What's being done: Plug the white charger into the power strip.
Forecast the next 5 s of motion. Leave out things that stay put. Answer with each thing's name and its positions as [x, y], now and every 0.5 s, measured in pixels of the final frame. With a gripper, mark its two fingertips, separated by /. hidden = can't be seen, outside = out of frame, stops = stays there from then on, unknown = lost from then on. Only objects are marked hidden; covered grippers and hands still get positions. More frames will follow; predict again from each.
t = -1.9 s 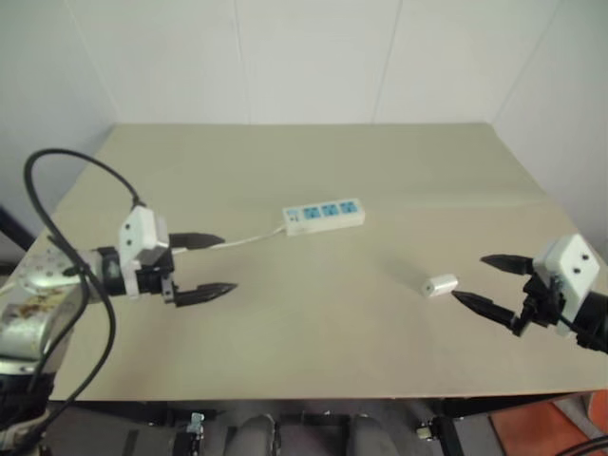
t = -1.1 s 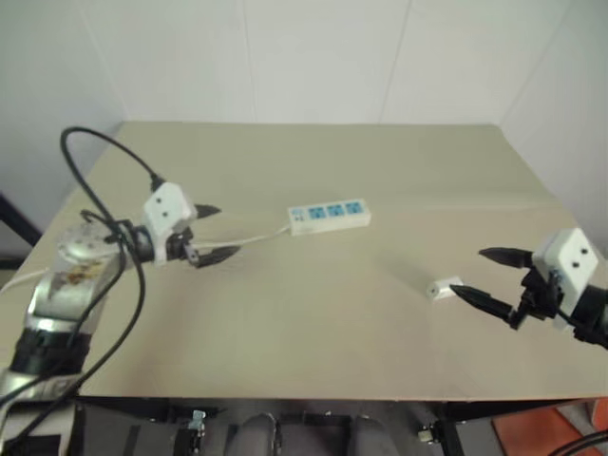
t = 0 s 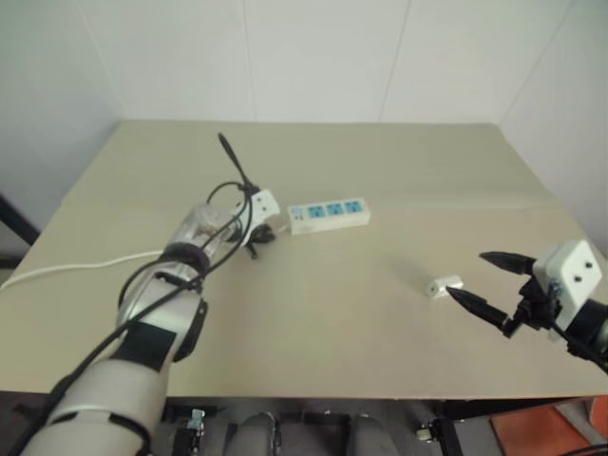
white power strip with blue sockets: [328, 217] [325, 231] [327, 279] [329, 291] [332, 291] [334, 291] [334, 293] [336, 295] [346, 301] stops
left gripper: [269, 229]/[275, 237] [269, 253]/[273, 259] [259, 298]/[261, 307] [270, 259]/[277, 292] [284, 257]/[293, 294] [298, 268]/[307, 305] [305, 277]/[313, 311] [307, 279]/[314, 311] [315, 282]/[320, 316] stops
right gripper: [479, 256]/[445, 287] [477, 252]/[443, 284] [471, 253]/[439, 285] [467, 255]/[436, 287] [467, 254]/[436, 286] [468, 253]/[437, 285] [468, 247]/[437, 280] [471, 244]/[454, 284] [446, 253]/[450, 294] [431, 269]/[442, 307] [423, 274]/[433, 306]

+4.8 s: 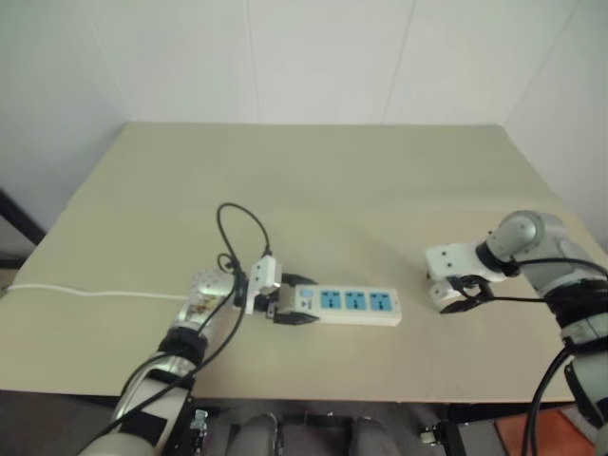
white charger: [447, 290] [430, 278] [395, 257] [346, 248] [327, 271] [326, 280] [325, 284] [325, 284] [329, 286] [336, 287] [335, 288]
right gripper: [427, 276]/[440, 313] [417, 269]/[422, 295] [387, 248]/[384, 266] [339, 235]/[330, 249] [320, 257]/[312, 272] [320, 266]/[311, 281] [318, 270]/[309, 285] [318, 271]/[308, 285] [323, 272]/[314, 287] [329, 273]/[321, 289] [329, 274]/[321, 290]

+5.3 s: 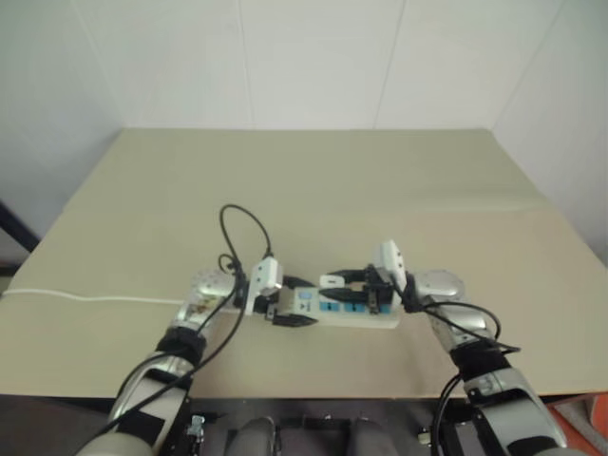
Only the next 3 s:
left gripper: [315, 286]/[319, 321] [314, 286]/[318, 321] [314, 287]/[317, 322] [314, 287]/[317, 322] [315, 287]/[317, 322] [312, 284]/[314, 321] [298, 272]/[295, 316]
right gripper: [326, 275]/[318, 291] [325, 275]/[317, 292] [324, 276]/[317, 294] [324, 276]/[317, 293] [324, 275]/[317, 296] [331, 271]/[326, 306] [368, 255]/[362, 294]

